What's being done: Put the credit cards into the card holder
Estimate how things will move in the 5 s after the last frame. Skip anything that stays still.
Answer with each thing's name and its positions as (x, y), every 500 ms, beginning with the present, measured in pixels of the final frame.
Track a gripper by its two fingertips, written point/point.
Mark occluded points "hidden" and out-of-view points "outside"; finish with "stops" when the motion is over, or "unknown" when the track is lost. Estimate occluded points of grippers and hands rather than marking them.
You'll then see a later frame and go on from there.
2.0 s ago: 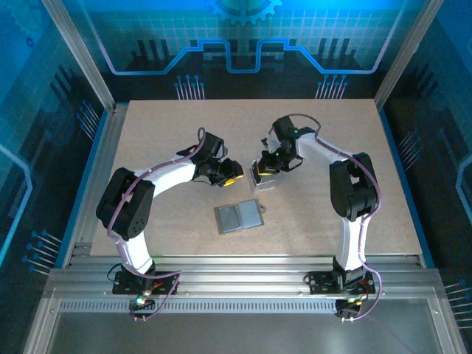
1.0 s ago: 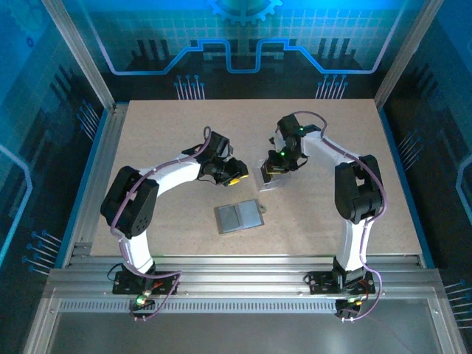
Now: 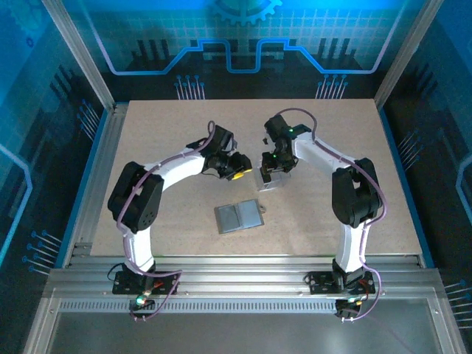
clear plastic card stand: (272, 174) (272, 174) (274, 174) (275, 173) (277, 173) (279, 172) (281, 171) (284, 170) (286, 170) (290, 169) (291, 169)
black credit card: (266, 173) (266, 173) (268, 172) (270, 172) (271, 171) (273, 171) (276, 170) (279, 169) stops
black credit card: (265, 173) (265, 173) (267, 172) (269, 172) (271, 171) (272, 171) (275, 170) (278, 169) stops
robot's right gripper: (268, 171)/(275, 170) (268, 173)/(277, 172) (266, 173)/(276, 172) (268, 173)/(277, 171) (272, 172)/(282, 169) (271, 173)/(282, 170) (276, 170)/(286, 166) (280, 169)/(286, 166) (282, 169)/(285, 167) stops

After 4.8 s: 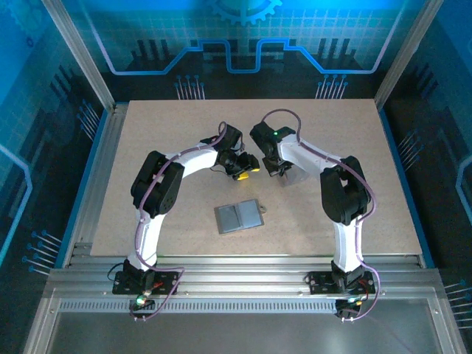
clear plastic card stand: (293, 169) (288, 170) (278, 175) (274, 176) (274, 176) (275, 175) (276, 175) (275, 175) (273, 175) stops
black credit card: (283, 167) (279, 169) (267, 172) (266, 173) (269, 174) (269, 174) (269, 174) (268, 173) (267, 173) stops
black credit card: (282, 167) (278, 169) (267, 172) (265, 173) (268, 174) (268, 174) (268, 174) (268, 173) (266, 173) stops
robot's right gripper: (284, 167)/(284, 167) (280, 168)/(280, 168) (268, 172)/(268, 172) (270, 172)/(271, 172) (273, 172)/(273, 172) (273, 172)/(273, 172) (272, 173)/(277, 172) (271, 174)/(279, 173) (266, 172)/(276, 172) (265, 173)/(275, 172) (262, 173)/(273, 170)

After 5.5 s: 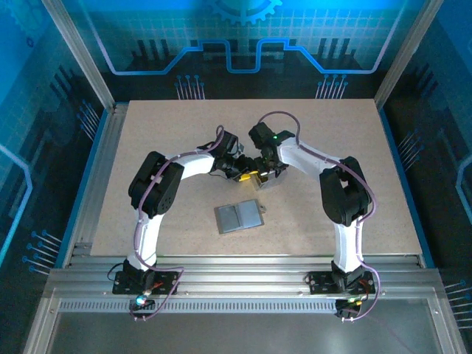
robot's right gripper: (265, 174)/(275, 170) (265, 172)/(270, 170) (265, 172)/(267, 172) (266, 172)/(267, 172) (266, 172)/(269, 171) (268, 171)/(270, 170) (271, 169)/(272, 169) (273, 168)/(273, 168) (283, 170)/(284, 169) (277, 170)/(283, 169) (269, 166)/(276, 164)

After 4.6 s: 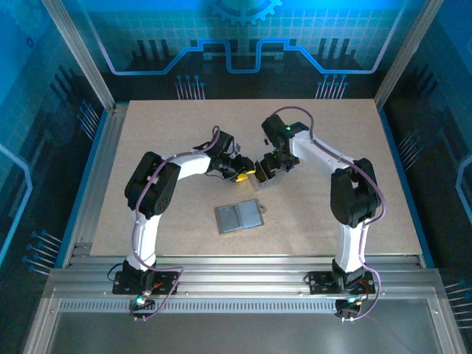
black credit card: (267, 170) (268, 170) (267, 169) (267, 168) (271, 162) (276, 170) (266, 181) (252, 191) (242, 200) stops
robot's left gripper: (246, 176)/(253, 172) (246, 176)/(253, 172) (246, 176)/(253, 172) (246, 176)/(253, 172) (241, 175)/(251, 168) (228, 166)/(240, 158) (206, 206)/(224, 200) (210, 219)/(228, 216) (210, 219)/(224, 217) stops
robot's right gripper: (275, 170)/(282, 168) (269, 167)/(275, 165) (269, 167)/(270, 167) (267, 162)/(268, 162) (272, 154)/(273, 153) (279, 167)/(279, 166) (264, 187)/(265, 187) (249, 197)/(250, 197) (246, 198)/(246, 198) stops

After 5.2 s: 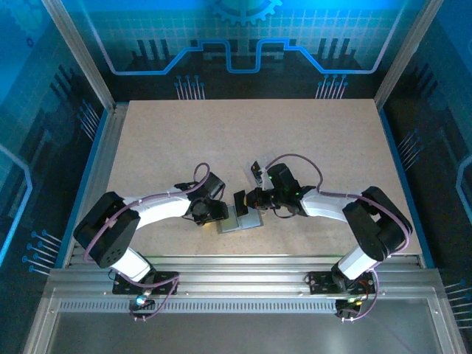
black credit card: (241, 204) (240, 204) (239, 206) (239, 211) (240, 218) (235, 218) (229, 219) (229, 219) (229, 219) (231, 218) (233, 217)
robot's left gripper: (210, 220)/(224, 217) (210, 220)/(224, 217) (210, 220)/(223, 217) (210, 220)/(223, 217) (210, 220)/(223, 217) (210, 220)/(223, 217) (210, 220)/(225, 216) (214, 215)/(222, 212) (217, 220)/(220, 219) (219, 219)/(222, 218) (222, 219)/(225, 218)
robot's right gripper: (245, 201)/(246, 201) (244, 201)/(245, 202) (244, 203)/(244, 203) (245, 209)/(245, 209) (246, 216)/(246, 216) (239, 217)/(240, 217) (234, 217)/(234, 217) (233, 218)/(238, 219) (234, 220)/(236, 220) (231, 219)/(238, 219) (249, 216)/(265, 212)

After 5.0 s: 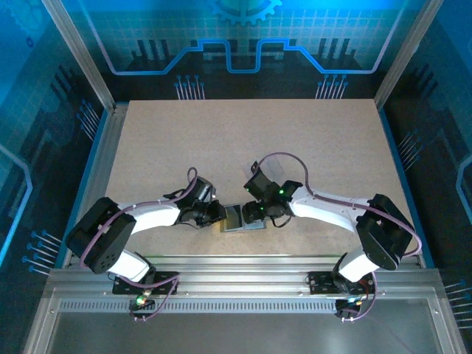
grey folding card holder: (243, 218) (245, 218) (249, 217) (246, 216) (240, 215) (236, 216) (236, 216) (233, 217) (232, 217) (232, 216) (266, 198)
robot's left gripper: (222, 219)/(225, 218) (224, 220)/(227, 219) (230, 220)/(233, 219) (228, 221)/(235, 216) (203, 222)/(213, 215) (199, 213)/(211, 207) (235, 202)/(242, 201) (227, 213)/(233, 212) (226, 214)/(231, 212) (226, 215)/(230, 213) (203, 218)/(215, 213)
robot's right gripper: (249, 216)/(265, 212) (265, 215)/(277, 211) (264, 205)/(264, 205) (236, 210)/(236, 210) (225, 215)/(226, 215) (216, 207)/(229, 205) (258, 204)/(269, 206) (251, 212)/(263, 213) (236, 213)/(247, 214) (236, 216)/(238, 216) (276, 196)/(277, 196)

